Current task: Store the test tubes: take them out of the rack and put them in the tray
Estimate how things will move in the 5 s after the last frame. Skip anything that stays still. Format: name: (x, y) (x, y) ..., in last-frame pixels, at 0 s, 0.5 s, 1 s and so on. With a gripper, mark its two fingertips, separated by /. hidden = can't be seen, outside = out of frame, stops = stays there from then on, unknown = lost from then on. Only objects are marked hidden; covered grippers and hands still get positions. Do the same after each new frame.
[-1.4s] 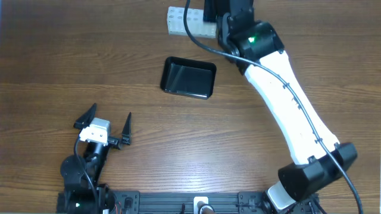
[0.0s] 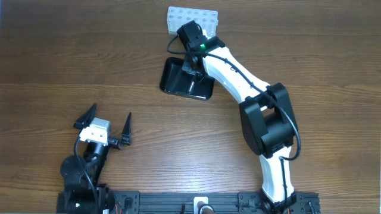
right gripper: (193, 80)/(198, 79) (191, 73)/(205, 73) (240, 58)/(261, 58) (257, 72)/(288, 73) (264, 93)/(304, 95) (270, 107)/(308, 114) (269, 106)/(306, 111) stops

